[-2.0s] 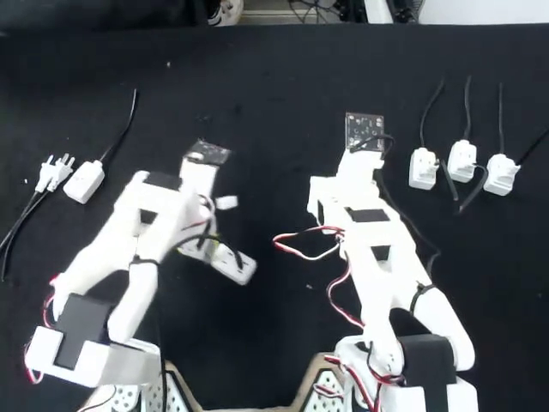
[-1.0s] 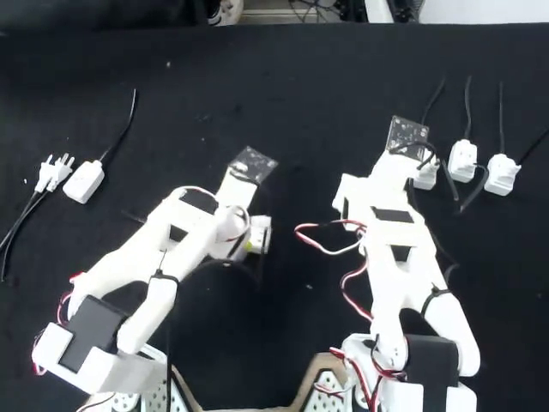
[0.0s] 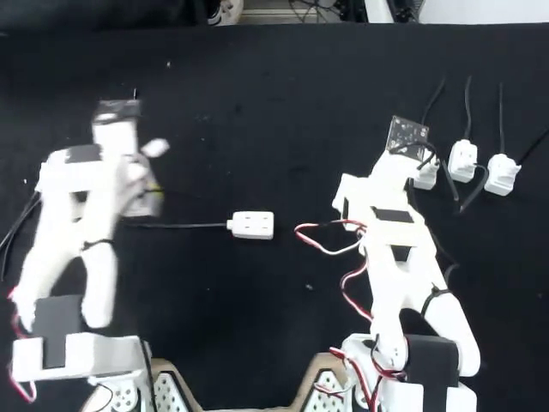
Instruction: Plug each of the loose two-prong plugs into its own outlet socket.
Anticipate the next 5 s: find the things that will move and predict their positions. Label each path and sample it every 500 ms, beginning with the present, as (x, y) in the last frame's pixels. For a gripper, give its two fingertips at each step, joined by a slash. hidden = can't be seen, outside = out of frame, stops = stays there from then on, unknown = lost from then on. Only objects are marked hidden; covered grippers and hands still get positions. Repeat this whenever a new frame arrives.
white two-prong plug with black cord: (59, 173) (59, 173) (59, 173) (59, 173) (57, 175) (49, 183) (41, 179) (128, 197) (201, 220) (200, 225) (199, 230)
left gripper: (158, 198)/(131, 197) (68, 196)/(44, 193) (48, 194)/(25, 197) (39, 215)/(19, 209) (35, 210)/(21, 206) (28, 216)/(21, 215) (16, 216)/(9, 216) (103, 233)/(95, 230) (177, 253)/(167, 248) (190, 274)/(169, 262) (202, 294)/(171, 276)
right gripper: (364, 221)/(380, 225) (357, 222)/(373, 225) (357, 222)/(373, 225) (357, 222)/(373, 225) (356, 222)/(372, 225) (351, 222)/(367, 225) (351, 222)/(367, 225) (351, 222)/(368, 225) (351, 223)/(367, 225) (344, 226)/(363, 227) (338, 228)/(358, 229)

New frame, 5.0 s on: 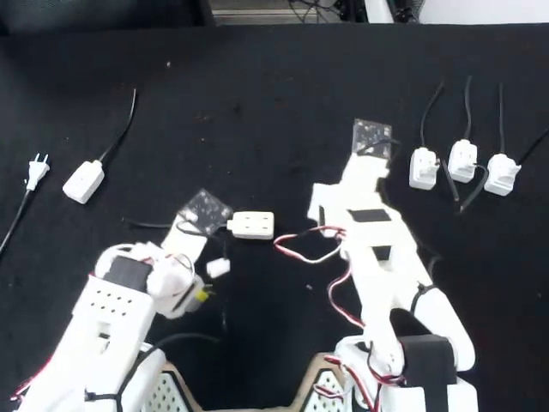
white two-prong plug with black cord: (199, 230) (205, 217) (203, 218) (203, 218) (204, 218) (204, 218) (203, 217) (209, 213) (245, 221) (281, 228) (307, 242)
left gripper: (202, 294)/(171, 276) (153, 251)/(119, 251) (127, 227)/(93, 235) (100, 228)/(68, 242) stops
right gripper: (338, 228)/(358, 229) (297, 235)/(322, 233) (245, 239)/(272, 232) (202, 234)/(228, 228) (200, 230)/(224, 226) (198, 228)/(215, 226) (197, 227)/(209, 227) (205, 224)/(217, 223) (245, 231)/(253, 225) (285, 237)/(290, 228) (312, 250)/(316, 239)

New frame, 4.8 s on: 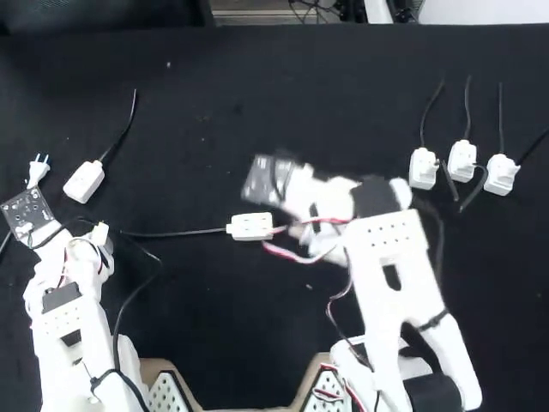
white two-prong plug with black cord: (303, 233) (313, 256) (318, 275) (307, 274) (304, 276) (306, 271) (311, 274) (311, 275) (308, 275) stops
right gripper: (309, 240)/(312, 229) (317, 264)/(321, 253) (322, 282)/(326, 271) (311, 281)/(316, 270) (308, 283)/(312, 272) (309, 278)/(313, 267) (314, 281)/(318, 269) (314, 282)/(318, 271) (311, 282)/(316, 271) stops

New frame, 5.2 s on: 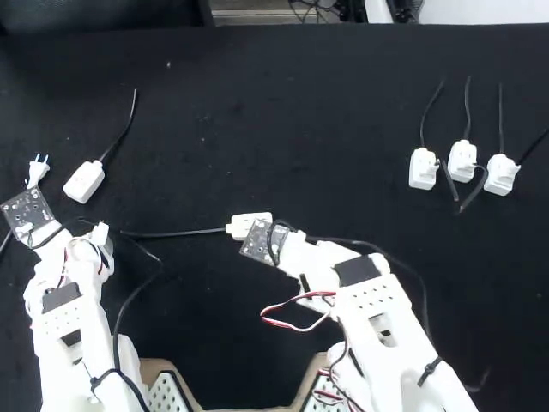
white two-prong plug with black cord: (306, 277) (303, 276) (303, 276) (302, 274) (298, 272) (294, 272) (292, 271) (287, 257) (258, 255) (239, 265) (232, 243)
left gripper: (100, 228)/(68, 242) (100, 228)/(68, 242) (100, 228)/(68, 242) (100, 228)/(68, 242) (100, 228)/(68, 242) (100, 228)/(68, 242) (100, 228)/(68, 242) (100, 228)/(68, 242) (100, 228)/(68, 242) (131, 214)/(93, 222) (194, 203)/(153, 200)
right gripper: (311, 284)/(315, 273) (307, 283)/(311, 272) (307, 283)/(311, 272) (306, 282)/(311, 270) (303, 280)/(307, 269) (299, 279)/(303, 268) (296, 279)/(300, 268) (290, 266)/(296, 255) (260, 263)/(266, 253) (240, 274)/(247, 264) (234, 251)/(241, 241)

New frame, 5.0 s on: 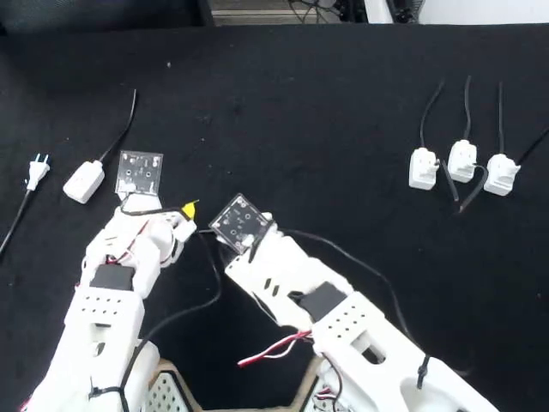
white two-prong plug with black cord: (232, 243) (220, 250) (216, 257) (213, 257) (215, 253) (218, 250) (226, 243) (239, 235) (244, 232) (246, 230) (248, 229)
left gripper: (194, 203)/(153, 200) (192, 205)/(151, 203) (190, 199)/(150, 200) (196, 200)/(156, 201) (201, 204)/(161, 203) (200, 204)/(160, 203) (192, 203)/(152, 204) (178, 200)/(139, 206) (177, 209)/(139, 213) (180, 221)/(143, 221) (177, 220)/(143, 219)
right gripper: (234, 251)/(241, 241) (221, 258)/(228, 248) (217, 265)/(224, 255) (214, 266)/(221, 256) (215, 261)/(221, 251) (216, 257)/(223, 248) (224, 251)/(232, 242) (237, 244)/(244, 234) (242, 241)/(250, 231) (246, 239)/(253, 229) (249, 238)/(256, 227)

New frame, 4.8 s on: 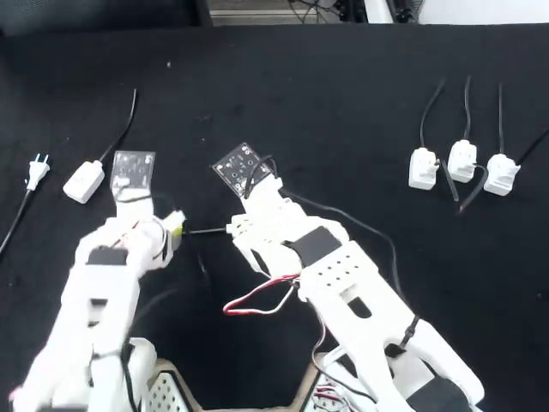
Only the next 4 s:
white two-prong plug with black cord: (248, 229) (251, 229) (257, 230) (265, 224) (264, 215) (266, 213) (269, 214) (271, 215) (299, 237)
left gripper: (182, 228)/(145, 226) (177, 227)/(144, 226) (184, 252)/(152, 251) (160, 242)/(127, 247) (150, 249)/(117, 254) (156, 250)/(124, 254) stops
right gripper: (249, 238)/(256, 227) (252, 238)/(259, 228) (260, 239)/(267, 228) (268, 232)/(274, 222) (266, 223)/(273, 213) (268, 220)/(275, 210) (271, 222)/(278, 212) (275, 224)/(282, 213) (303, 245)/(309, 235)

